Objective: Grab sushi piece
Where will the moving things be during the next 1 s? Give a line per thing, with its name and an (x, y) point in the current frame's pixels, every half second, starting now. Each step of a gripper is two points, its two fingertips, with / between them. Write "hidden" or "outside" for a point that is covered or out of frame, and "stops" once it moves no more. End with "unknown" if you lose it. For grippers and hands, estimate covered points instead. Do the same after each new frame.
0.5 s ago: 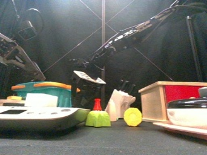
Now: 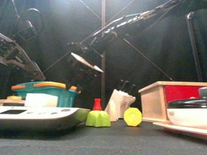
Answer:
right gripper: (67, 90)/(77, 93) (42, 72)/(56, 79) (38, 91)/(55, 96)

